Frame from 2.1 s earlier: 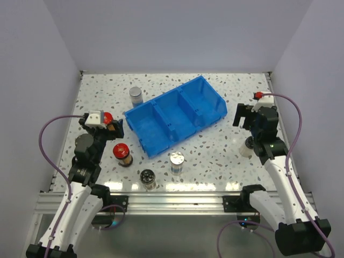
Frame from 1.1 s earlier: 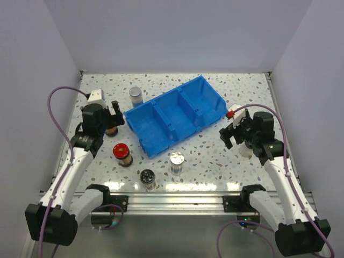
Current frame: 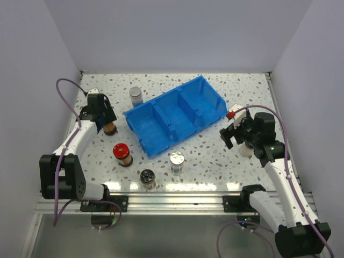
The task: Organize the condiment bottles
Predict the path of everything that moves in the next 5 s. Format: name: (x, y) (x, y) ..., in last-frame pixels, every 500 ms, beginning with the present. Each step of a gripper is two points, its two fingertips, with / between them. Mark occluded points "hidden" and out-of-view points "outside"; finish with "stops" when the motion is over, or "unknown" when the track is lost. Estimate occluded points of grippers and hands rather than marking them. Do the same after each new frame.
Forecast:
red-lidded sauce jar: (107, 123) (109, 113) (123, 108) (143, 109) (145, 117) stops
robot's left gripper: (98, 122)/(111, 117) (95, 110)/(109, 106) (119, 99)/(133, 99) (136, 106)/(148, 109) (137, 112)/(149, 114) (138, 113)/(150, 116) (136, 105)/(153, 109) (118, 102)/(138, 104) (111, 151)/(128, 142) (114, 159)/(131, 150) (113, 156)/(127, 150)

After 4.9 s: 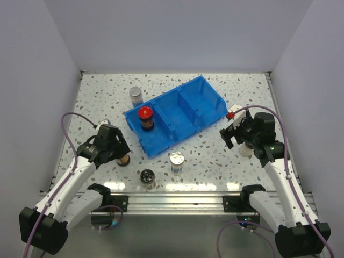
red-lidded sauce jar: (120, 154) (120, 137) (135, 128) (145, 132) (153, 135) stops
robot's left gripper: (114, 156)/(127, 149) (114, 139)/(129, 136) (136, 126)/(150, 125) (148, 127)/(161, 129) (146, 133)/(160, 135) (145, 129)/(162, 132) (138, 117)/(157, 122) (110, 127)/(131, 131) (100, 124)/(122, 126) stops
robot's right gripper: (222, 136)/(237, 122) (222, 136)/(237, 122) (222, 136)/(237, 122) (222, 136)/(237, 122) (222, 136)/(237, 122) (222, 136)/(237, 122) (219, 139)/(233, 124) (203, 171)/(199, 149) (188, 171)/(182, 151) (177, 172)/(171, 156) (180, 161)/(174, 149)

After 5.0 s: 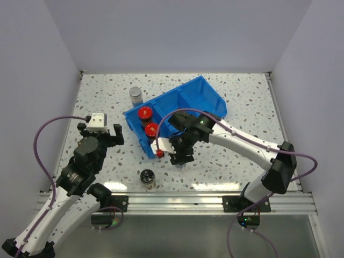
silver-capped shaker: (180, 159) (183, 123) (175, 107) (175, 105) (175, 105) (175, 105) (175, 105) (175, 105) (175, 105) (175, 105) hidden
silver-capped shaker: (137, 98) (137, 98) (137, 98) (137, 98) (137, 98) (137, 98) (136, 98) (135, 96) (127, 86) (158, 94) (179, 113)
robot's left gripper: (98, 125)/(120, 126) (98, 125)/(120, 126) (98, 125)/(121, 126) (98, 125)/(121, 126) (103, 125)/(125, 126) (119, 106)/(137, 103) (127, 97)/(143, 94) (131, 95)/(140, 94) (121, 83)/(133, 83) (150, 87)/(162, 90) (178, 107)/(188, 113)
robot's right gripper: (180, 163)/(174, 151) (183, 116)/(186, 103) (170, 103)/(178, 94) (168, 108)/(179, 97) (174, 106)/(183, 89) (204, 138)/(214, 122) (211, 132)/(224, 117) stops

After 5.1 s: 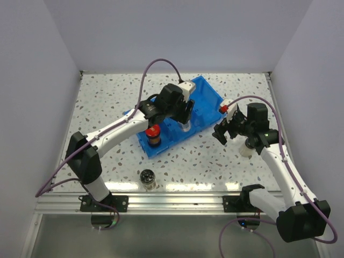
black-capped bottle of white powder: (248, 147) (248, 147) (248, 147) (248, 147) (248, 147) (248, 147) (246, 141) (230, 117) (202, 87) (198, 92) (198, 95)
robot's left gripper: (179, 111)/(190, 117) (178, 115)/(188, 121) (177, 112)/(190, 119) (150, 103)/(169, 114) (112, 123)/(135, 128) (109, 123)/(132, 128) stops
robot's right gripper: (212, 134)/(224, 119) (213, 134)/(225, 119) (214, 134)/(226, 118) (223, 137)/(236, 122) (240, 136)/(257, 125) (243, 146)/(259, 137) (244, 148)/(255, 142) (235, 118)/(246, 111) (201, 90)/(210, 82) (196, 98)/(203, 90) (192, 96)/(203, 84)

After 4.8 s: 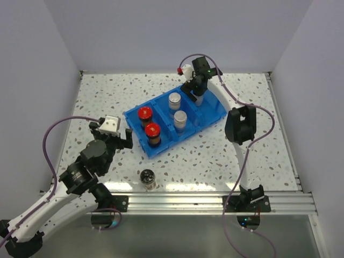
black-capped bottle of brown spice: (148, 180) (148, 180) (148, 180) (148, 180) (148, 180) hidden hidden (210, 108) (211, 105) (211, 108) (211, 108)
robot's left gripper: (109, 123)/(131, 128) (111, 125)/(133, 129) (137, 151)/(154, 154) (140, 168)/(158, 170) (139, 172)/(158, 178) (142, 175)/(155, 180) (171, 152)/(185, 159) (202, 103)/(215, 108) (203, 102)/(215, 106) (202, 106)/(214, 111) (200, 102)/(215, 107)
robot's right gripper: (193, 100)/(203, 88) (197, 91)/(209, 77) (212, 132)/(225, 119) (215, 134)/(228, 123) (214, 135)/(228, 123) (215, 135)/(228, 123) (222, 129)/(238, 119) (238, 118)/(258, 114) stops

